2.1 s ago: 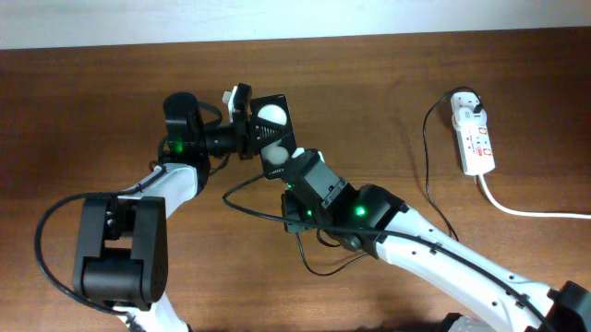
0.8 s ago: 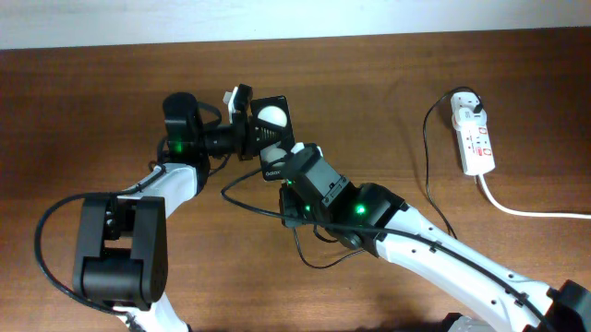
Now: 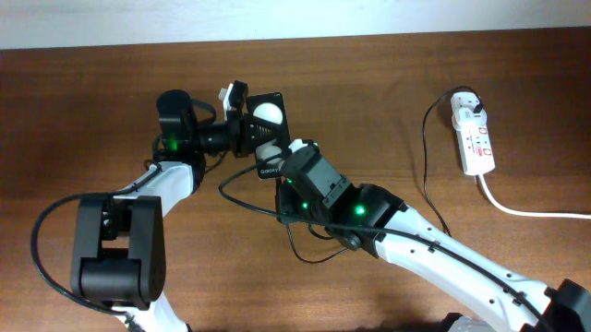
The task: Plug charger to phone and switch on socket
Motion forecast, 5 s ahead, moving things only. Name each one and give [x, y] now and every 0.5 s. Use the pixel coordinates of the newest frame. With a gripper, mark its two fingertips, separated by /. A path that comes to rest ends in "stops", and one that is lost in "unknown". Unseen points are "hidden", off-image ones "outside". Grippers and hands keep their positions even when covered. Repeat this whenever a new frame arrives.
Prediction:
black smartphone: [270, 135] [265, 134] [286, 144] [310, 139] [320, 127] [325, 140] [317, 147] stops
black charging cable: [393, 199] [392, 198] [397, 203] [405, 202] stops
robot's left gripper: [285, 131]/[285, 131] [281, 131]/[281, 131] [294, 142]/[294, 142] [331, 139]/[331, 139] [336, 127]/[336, 127] [336, 138]/[336, 138] [327, 146]/[327, 146] [321, 146]/[338, 139] [320, 145]/[347, 137] [312, 144]/[344, 139] [301, 143]/[335, 138]
robot's right gripper: [281, 191]/[281, 191] [277, 187]/[278, 187] [290, 187]/[312, 183] [352, 209]/[405, 200] [340, 212]/[390, 203] [327, 215]/[375, 205] [419, 211]/[473, 207] [424, 221]/[479, 218] stops

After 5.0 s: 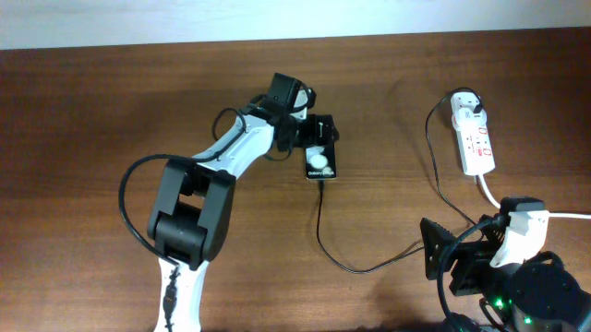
robot's left gripper: [301, 143]/[335, 138] [265, 145]/[302, 143] [224, 124]/[269, 123] [153, 158]/[212, 155] [93, 238]/[163, 230] [67, 278]/[139, 263] outside outside stops
robot's right gripper: [424, 221]/[479, 218] [424, 221]/[479, 218] [424, 221]/[479, 218] [424, 221]/[480, 217] [424, 221]/[480, 217] [424, 221]/[480, 217] [424, 221]/[480, 217] [424, 221]/[480, 217] [424, 221]/[480, 217] [424, 221]/[480, 218] [451, 206]/[514, 210]

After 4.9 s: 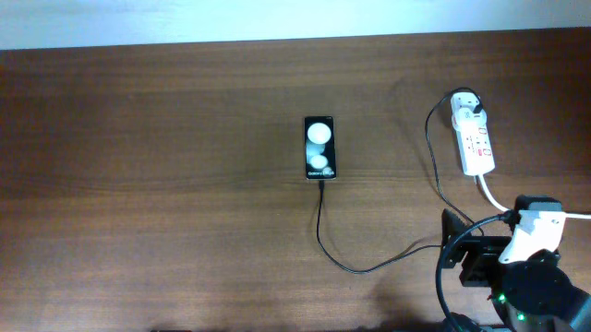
robot's right gripper: [446, 211]/[509, 213] [398, 166]/[460, 168] [430, 139]/[466, 156] [419, 148]/[450, 166] [451, 145]/[455, 147] [521, 152]/[521, 152] [500, 147]/[501, 147] [497, 130]/[497, 130] [483, 127]/[483, 127] [485, 126]/[485, 126] [479, 130]/[479, 130]

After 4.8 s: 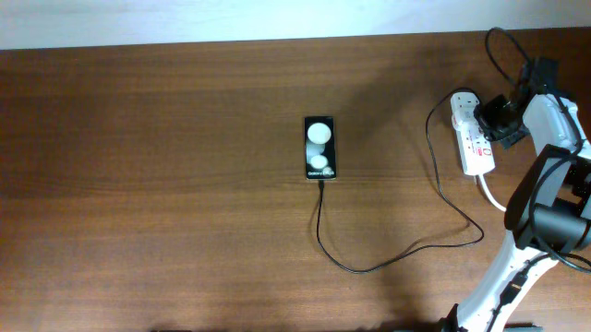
robot's right gripper: [481, 128]/[481, 128] [491, 139]/[492, 140] [518, 82]/[518, 83] [527, 2]/[527, 2] [522, 125]/[533, 116] [586, 320]/outside outside outside outside outside [443, 207]/[494, 196]

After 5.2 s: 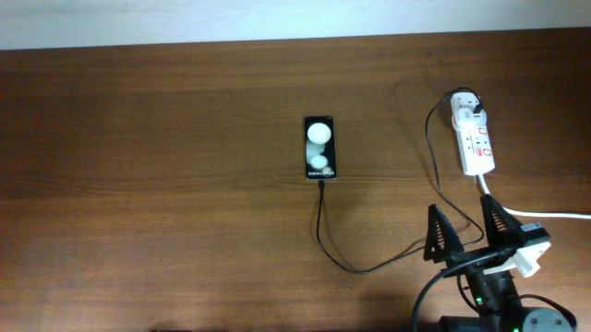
robot's left gripper: outside outside outside outside outside outside outside outside [107, 257]/[160, 240] [145, 218]/[190, 208] [153, 211]/[203, 211]
robot's right gripper: [435, 204]/[484, 195] [441, 199]/[485, 208] [426, 231]/[467, 244] [448, 190]/[493, 200] [433, 194]/[476, 202] stops

